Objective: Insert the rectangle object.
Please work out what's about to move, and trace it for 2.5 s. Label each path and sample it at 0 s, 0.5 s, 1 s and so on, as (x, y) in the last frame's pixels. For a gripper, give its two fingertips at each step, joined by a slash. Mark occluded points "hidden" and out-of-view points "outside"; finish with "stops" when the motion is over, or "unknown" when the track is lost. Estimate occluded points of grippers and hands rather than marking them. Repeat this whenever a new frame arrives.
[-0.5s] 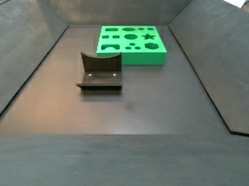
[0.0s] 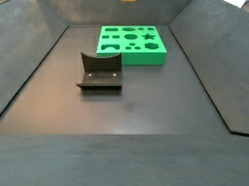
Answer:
yellow rectangular block: (128, 0) (120, 7) (116, 11) (110, 15) stops
robot gripper: outside outside outside outside (102, 1)/(119, 1) (102, 8)/(118, 8)

